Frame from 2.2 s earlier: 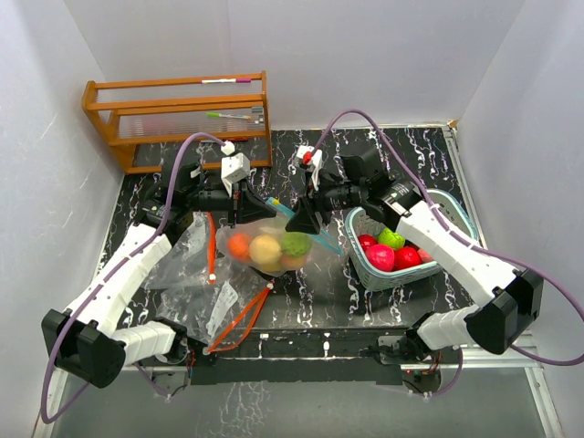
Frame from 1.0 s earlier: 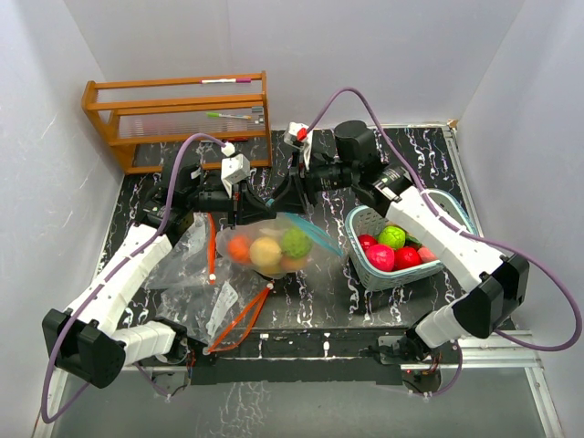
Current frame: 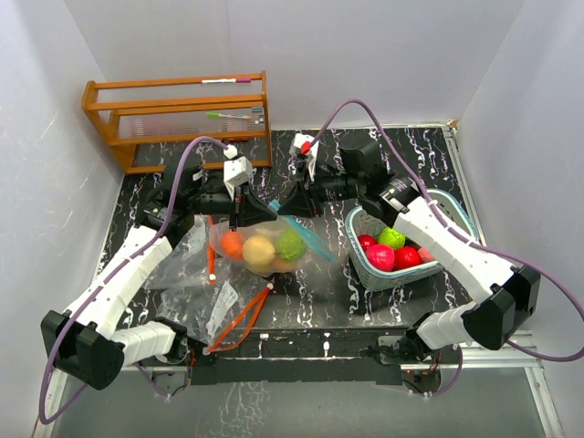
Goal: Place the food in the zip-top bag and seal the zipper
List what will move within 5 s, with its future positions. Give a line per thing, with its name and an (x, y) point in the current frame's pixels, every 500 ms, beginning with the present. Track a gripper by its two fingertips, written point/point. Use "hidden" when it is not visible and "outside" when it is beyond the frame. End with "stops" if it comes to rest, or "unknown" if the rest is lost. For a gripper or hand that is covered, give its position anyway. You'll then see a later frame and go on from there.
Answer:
blue-zipper bag of fruit: (269, 240) (269, 239) (266, 235) (264, 227) (264, 217) (265, 205) (265, 193) (267, 202) (270, 213) (272, 219) (314, 171)
robot's left gripper: (276, 215)/(276, 216) (276, 215)/(276, 215) (275, 204)/(275, 204) (274, 192)/(274, 193) (272, 180)/(272, 180) (270, 165)/(270, 165) (267, 155)/(267, 156) (266, 158)/(267, 158) (273, 176)/(274, 176) (276, 183)/(276, 183) (263, 170)/(276, 191)
robot's right gripper: (279, 209)/(280, 206) (289, 221)/(290, 217) (299, 229)/(301, 226) (307, 235)/(309, 232) (313, 239)/(315, 236) (314, 238)/(317, 235) (314, 239)/(318, 234) (307, 214)/(334, 196) (294, 201)/(317, 176) (291, 198)/(292, 196) (310, 162)/(312, 162)

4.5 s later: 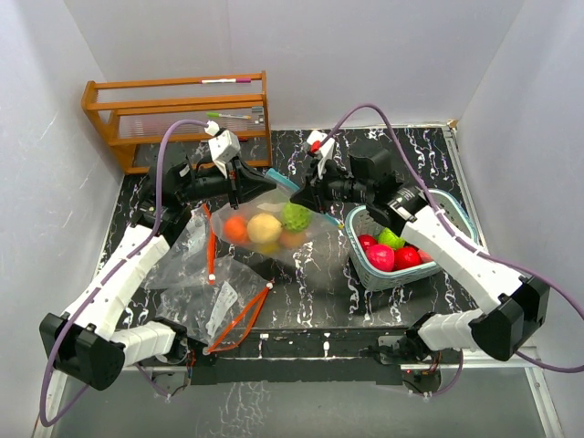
blue-zipper bag of fruit: (272, 219) (316, 168) (404, 169) (397, 171) (369, 174) (374, 175) stops
clear bag with orange zipper: (175, 253) (175, 253) (175, 253) (175, 253) (175, 253) (175, 253) (175, 253) (175, 253) (172, 254) (175, 249) (187, 238)
robot's left gripper: (276, 183)/(276, 183) (259, 168)/(276, 194) (250, 176)/(270, 200) (245, 179)/(267, 198) (192, 201)/(221, 188) (196, 229)/(216, 219) (200, 236)/(216, 230) (199, 238)/(212, 234) (200, 240)/(209, 237) (205, 242)/(205, 241) (204, 219)/(204, 219)
robot's right gripper: (291, 198)/(292, 196) (324, 152)/(326, 152) (409, 142)/(411, 143) (402, 153)/(430, 168) (309, 178)/(340, 176) (288, 207)/(317, 201) (290, 213)/(318, 208) (295, 215)/(323, 211) (295, 215)/(323, 211) (298, 220)/(326, 215) (298, 218)/(327, 214)

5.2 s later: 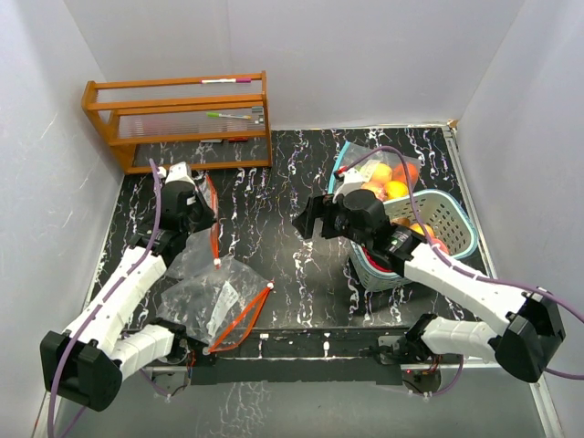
clear bag with orange zipper: (192, 234) (213, 220) (218, 211) (224, 202) (224, 206) (225, 213) (239, 210) (264, 210) (272, 211) stops
robot's left gripper: (211, 211)/(212, 211) (230, 197)/(230, 197) (232, 195)/(232, 195) (231, 195)/(231, 195) (230, 197)/(231, 197) (230, 197)/(230, 197) (219, 201)/(219, 201) (222, 197)/(224, 196) (242, 190)/(263, 186) (256, 210)/(279, 206) (253, 215)/(270, 210)
robot's right gripper: (293, 220)/(321, 216) (260, 228)/(281, 224) (234, 213)/(253, 210) (232, 213)/(252, 212) (239, 210)/(258, 208) (236, 200)/(252, 198) (274, 205)/(276, 205) (288, 197)/(290, 197) (281, 197)/(283, 197) stops

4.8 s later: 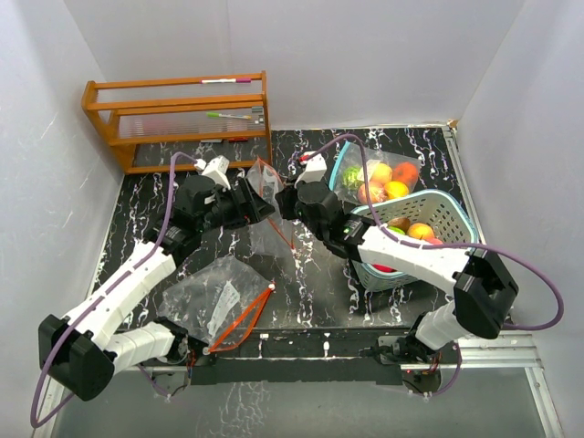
clear bag with orange zipper: (270, 210) (276, 205) (270, 202) (266, 201) (262, 203) (259, 205) (257, 206) (261, 204) (261, 204) (261, 204) (279, 202)
light blue plastic basket: (410, 239) (410, 239) (410, 239) (410, 239) (410, 239) (410, 239) (409, 240) (404, 244) (398, 255) stops
pinkish-red apple: (380, 258) (380, 258) (380, 258) (380, 258) (380, 258) (380, 258) (379, 260) (377, 265) (371, 272) (375, 253) (378, 240)
pink peach: (433, 251) (433, 251) (433, 251) (433, 251) hidden hidden hidden hidden hidden (422, 265) (422, 265)
bumpy green fruit: (391, 238) (391, 238) (391, 238) hidden hidden hidden hidden hidden hidden hidden (380, 255)
round red pomegranate: hidden hidden hidden hidden hidden hidden (406, 261) (405, 264) (398, 277) stops
dark red apple: hidden hidden hidden hidden hidden hidden (365, 246) (362, 252) (356, 264) stops
robot's left gripper: (253, 213)/(273, 208) (261, 210)/(261, 210) (242, 192)/(243, 192) (238, 195)/(239, 195) (241, 201)/(241, 201) (239, 186)/(239, 186) (250, 198)/(251, 198) (253, 196)/(253, 196) (253, 197)/(253, 198) (253, 197)/(254, 197) (277, 196)/(278, 196)
robot's right gripper: (277, 194)/(279, 194) (281, 194)/(283, 193) (311, 200)/(313, 201) (298, 204)/(318, 204) (306, 200)/(335, 199) (365, 215)/(401, 228) (365, 237)/(400, 249) (362, 250)/(395, 260) (359, 258)/(377, 263) (365, 232)/(385, 237) (372, 222)/(392, 227)

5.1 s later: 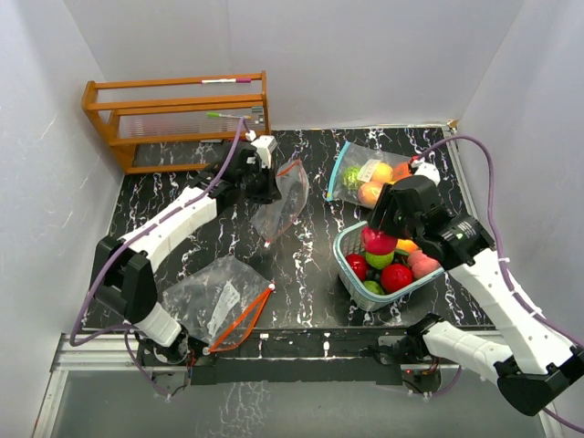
clear bag with orange zipper: (282, 202) (285, 206) (287, 211) (289, 215) (289, 217) (292, 218) stops
pinkish-red apple: (379, 238) (353, 226) (328, 214) (308, 204) (312, 208) (301, 217) (293, 223) stops
robot's left gripper: (280, 196)/(280, 196) (296, 202)/(297, 202) (297, 203)/(297, 203) (297, 204)/(297, 204) (297, 203)/(297, 203) (298, 205)/(298, 205) (297, 207)/(298, 207) stops
robot's right gripper: (371, 217)/(390, 222) (336, 182)/(353, 186) (299, 173)/(313, 178) (306, 186)/(321, 191) (308, 185)/(325, 190) (293, 181)/(324, 189) (314, 185)/(347, 195) (368, 247)/(404, 261) (376, 241)/(411, 254) (371, 255)/(396, 262) (379, 233)/(409, 244)

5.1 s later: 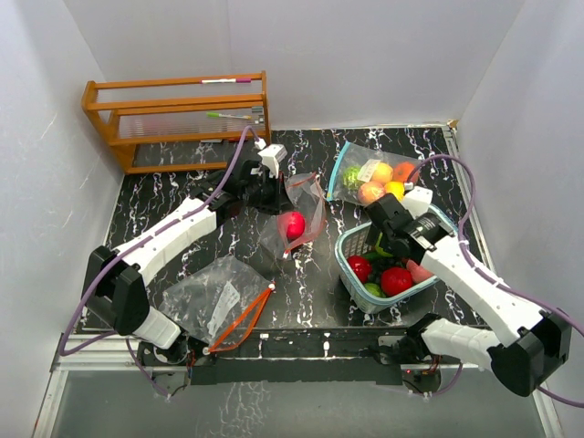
pink peach: (421, 269) (422, 269) (421, 272) (419, 272) (413, 251) (404, 227) (352, 213) (309, 199) (312, 206) (312, 219) (304, 222)
bumpy green fruit: (385, 245) (374, 250) (377, 252) stops
robot's right gripper: (379, 238)/(412, 250) (398, 234)/(430, 248) (416, 241)/(446, 258) (415, 260)/(438, 273) (409, 235)/(429, 248) (401, 211)/(422, 222) (359, 182)/(377, 192) (304, 184)/(323, 188) (304, 191)/(325, 195) (305, 196)/(334, 201) (312, 194)/(343, 198)

